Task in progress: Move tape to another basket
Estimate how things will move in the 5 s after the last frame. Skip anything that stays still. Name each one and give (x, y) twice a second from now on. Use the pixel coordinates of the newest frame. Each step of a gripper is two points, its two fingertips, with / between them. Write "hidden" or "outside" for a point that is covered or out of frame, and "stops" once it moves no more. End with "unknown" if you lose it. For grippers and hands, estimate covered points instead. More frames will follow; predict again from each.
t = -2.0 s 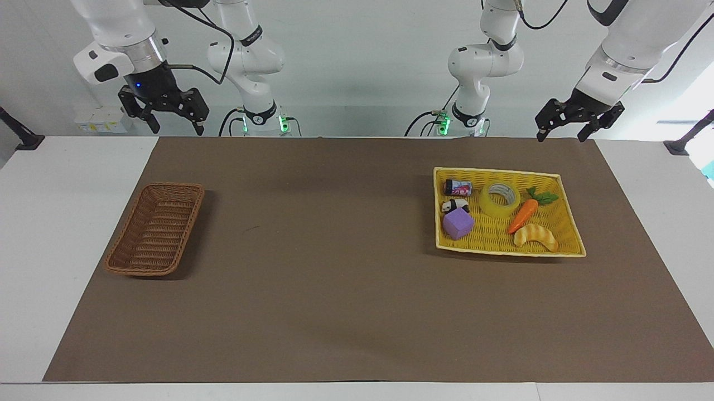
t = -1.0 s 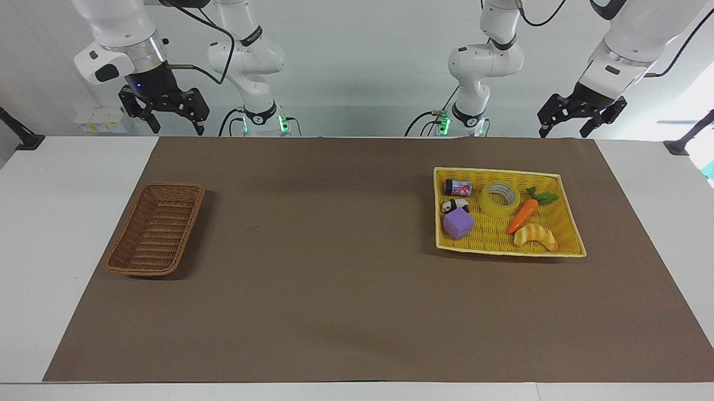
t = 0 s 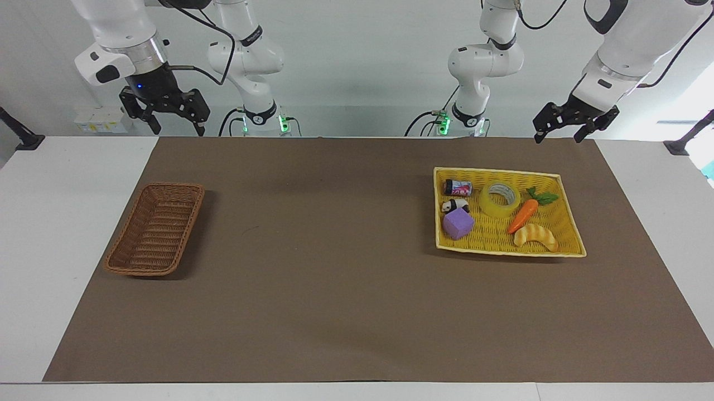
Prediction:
yellow tape roll: (499, 199) (499, 199) (499, 199) (499, 199) (499, 199) (498, 199) (499, 199) (507, 191) (494, 180) (448, 167) (413, 156)
robot's left gripper: (540, 139)/(577, 139) (534, 162)/(569, 162) (525, 181)/(558, 182) (512, 197)/(542, 198) (503, 202)/(531, 203) (506, 204)/(515, 205) (508, 202)/(513, 203) (518, 195)/(522, 196) (505, 188)/(508, 190) (454, 178)/(457, 180) (419, 166)/(422, 168)
robot's right gripper: (160, 131)/(201, 133) (160, 131)/(201, 133) (160, 131)/(201, 133) (160, 131)/(201, 133) (160, 131)/(201, 133) (160, 131)/(201, 133) (160, 131)/(201, 133) (161, 131)/(202, 133) (181, 132)/(220, 129) (232, 130)/(268, 121) (292, 135)/(325, 125)

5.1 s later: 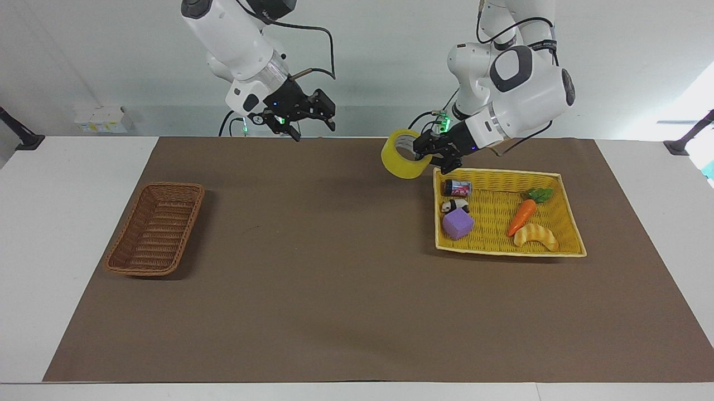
yellow tape roll: (406, 154) (376, 149) (362, 146) (359, 143) (356, 138) (352, 136) (330, 136) (249, 136) (184, 154) (163, 183) (158, 215)
robot's left gripper: (413, 163)/(416, 166) (378, 156)/(381, 158) (370, 155)/(374, 158) (367, 151)/(370, 153) (364, 146)/(368, 149) (363, 109)/(384, 130) (398, 112)/(422, 134) (473, 153)/(504, 161) (539, 159)/(575, 156) (563, 156)/(601, 154) (560, 156)/(598, 154)
robot's right gripper: (301, 138)/(333, 128) (324, 146)/(355, 135) (327, 148)/(357, 137) (326, 148)/(357, 135) (339, 145)/(350, 140) (342, 145)/(343, 144) (328, 145)/(329, 145) (242, 145)/(243, 144) (169, 156)/(169, 156) (155, 200)/(156, 199) (148, 225)/(149, 225)

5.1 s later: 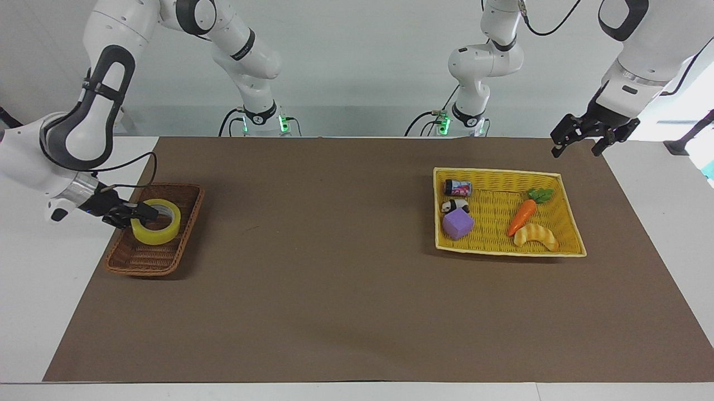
robot's right gripper: (150, 227)/(151, 227) (155, 225)/(156, 225) (155, 227)/(161, 225) (142, 230)/(166, 221) (135, 234)/(164, 221) (139, 231)/(173, 222) (166, 221)/(202, 219) (197, 183)/(235, 186) (170, 128)/(211, 134) (169, 118)/(208, 124) (170, 119)/(208, 124)

